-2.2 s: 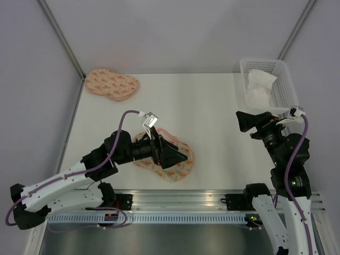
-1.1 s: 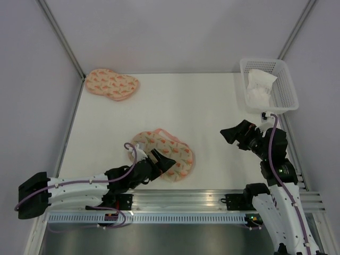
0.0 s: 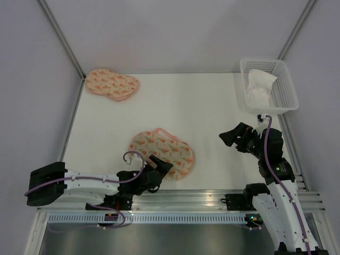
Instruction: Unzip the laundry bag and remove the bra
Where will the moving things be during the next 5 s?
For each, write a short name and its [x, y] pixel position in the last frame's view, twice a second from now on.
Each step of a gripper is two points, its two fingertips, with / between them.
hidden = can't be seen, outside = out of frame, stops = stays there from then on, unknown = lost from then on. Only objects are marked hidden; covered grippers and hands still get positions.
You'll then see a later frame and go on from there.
peach patterned mesh laundry bag: [163, 154] [160, 152] [173, 144] [180, 133] [182, 131] [182, 130] [181, 133] [184, 133] [190, 130] [195, 127] [193, 127]
robot's left gripper: [162, 176]/[171, 164] [164, 168]/[164, 168] [181, 143]/[181, 143] [183, 141]/[183, 141] [185, 138]/[185, 138] [187, 139]/[187, 139] [180, 143]/[180, 143] [180, 142]/[180, 142] [185, 134]/[187, 134] [169, 140]/[179, 136] [172, 154]/[181, 144]
robot's right gripper: [220, 135]/[233, 139] [220, 137]/[232, 140] [217, 141]/[226, 142] [207, 146]/[216, 146] [190, 151]/[201, 149] [192, 147]/[196, 146] [200, 147]/[200, 147] [206, 149]/[206, 149] [207, 150]/[207, 150] [201, 149]/[201, 149] [187, 153]/[187, 153]

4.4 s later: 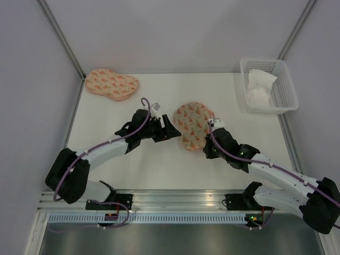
peach patterned mesh laundry bag: [195, 126] [193, 127] [192, 128] [196, 129] [199, 130] [202, 129] [198, 132] [196, 133] [194, 135] [193, 138] [192, 139]
robot's left gripper: [171, 137]/[180, 134] [172, 154]/[181, 145] [179, 149]/[184, 142] [178, 142]/[178, 142] [182, 142]/[182, 142] [173, 137]/[184, 131] [177, 153]/[187, 144] [177, 158]/[185, 146] [173, 157]/[181, 145] [177, 145]/[177, 145] [170, 144]/[170, 144]
robot's right gripper: [204, 150]/[204, 150] [188, 152]/[188, 152] [185, 153]/[185, 153] [192, 154]/[192, 154] [202, 153]/[202, 153] [195, 152]/[195, 152] [183, 155]/[183, 155] [183, 151]/[183, 151] [182, 154]/[182, 154] [185, 157]/[185, 157] [200, 154]/[200, 154]

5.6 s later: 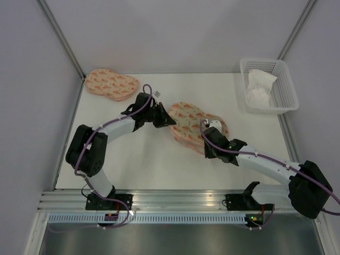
peach patterned mesh laundry bag: [198, 127] [197, 133] [194, 138] [193, 138] [189, 133] [187, 126] [189, 124] [186, 126] [186, 127] [189, 128] [187, 129]
robot's left gripper: [175, 123]/[175, 123] [163, 126]/[175, 119] [176, 146]/[187, 136] [189, 144]/[189, 143] [181, 134]/[181, 134] [181, 129]/[181, 129] [177, 126]/[184, 123] [167, 148]/[178, 142] [174, 147]/[182, 139] [176, 140]/[176, 140] [174, 144]/[174, 144]
robot's right gripper: [207, 151]/[207, 151] [200, 152]/[200, 152] [186, 154]/[186, 154] [186, 155]/[186, 155] [189, 156]/[189, 156] [202, 155]/[202, 155] [203, 152]/[203, 152] [191, 154]/[191, 154] [185, 156]/[185, 156] [189, 157]/[189, 157] [202, 155]/[202, 155]

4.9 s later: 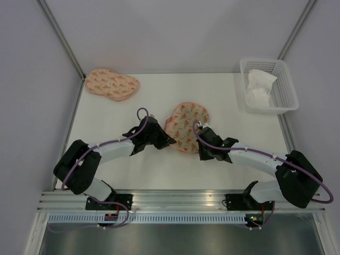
peach patterned mesh laundry bag: [188, 128] [185, 133] [184, 138] [184, 138] [184, 137] [183, 137] [204, 133] stops
black bra: hidden hidden hidden hidden hidden [185, 139] [190, 138] stops
robot's left gripper: [175, 141]/[175, 141] [172, 155]/[178, 150] [161, 159]/[170, 152] [154, 158]/[163, 151] [153, 160]/[161, 152] [153, 160]/[161, 153] [157, 160]/[166, 154] [169, 141]/[178, 135] [178, 140]/[188, 134] [182, 140]/[191, 134] [184, 141]/[191, 137]
robot's right gripper: [201, 155]/[201, 155] [209, 151]/[209, 151] [206, 146]/[220, 144] [182, 160]/[188, 156] [182, 161]/[182, 161] [191, 145]/[191, 145] [245, 126]/[246, 127] [225, 124]/[237, 128] [215, 134]/[226, 137] [213, 136]/[224, 139] [214, 138]/[223, 140]

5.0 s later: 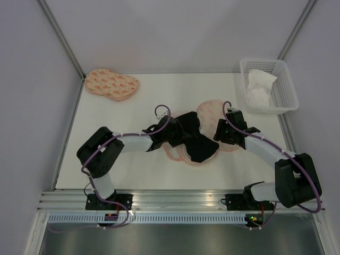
black bra: [193, 137] [196, 137] [198, 136] [224, 109] [231, 100] [214, 127] [207, 135] [203, 137] [205, 134] [209, 126] [214, 109]
robot's left gripper: [184, 141]/[191, 137] [192, 136]/[192, 136] [194, 135]/[194, 135] [218, 101]/[218, 101] [230, 86]/[230, 86] [213, 114]/[213, 114] [206, 121]/[206, 121] [204, 124]/[204, 124] [203, 126]/[203, 126] [200, 131]/[201, 130] [183, 126]/[191, 122]
robot's right gripper: [214, 138]/[223, 140] [215, 141]/[220, 142] [214, 135]/[226, 138] [225, 129]/[238, 134] [226, 132]/[239, 137] [222, 126]/[238, 131] [215, 122]/[225, 129] [206, 124]/[204, 134] [207, 122]/[203, 132] [206, 125]/[206, 125] [214, 95]/[214, 95]

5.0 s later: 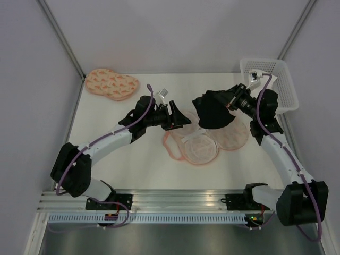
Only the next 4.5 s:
peach patterned mesh laundry bag: [207, 132] [207, 132] [207, 132] [207, 132] [207, 132] [207, 132] [207, 132] [206, 132] [196, 130] [177, 135]
black bra: [214, 109] [232, 102] [249, 80] [258, 83] [267, 92] [267, 94] stops
robot's left gripper: [183, 126]/[191, 122] [173, 138]/[180, 135] [165, 152]/[173, 149] [164, 155]/[171, 152] [164, 155]/[171, 152] [162, 156]/[169, 153] [160, 159]/[167, 156] [159, 161]/[165, 158] [158, 162]/[164, 159] [147, 156]/[153, 153]
robot's right gripper: [214, 95]/[214, 95] [234, 90]/[234, 90] [257, 63]/[257, 63] [276, 77]/[276, 77] [268, 88]/[276, 96] [270, 71]/[280, 81] [237, 130]/[249, 137] [238, 142]/[245, 147] [231, 140]/[231, 140] [188, 138]/[188, 138]

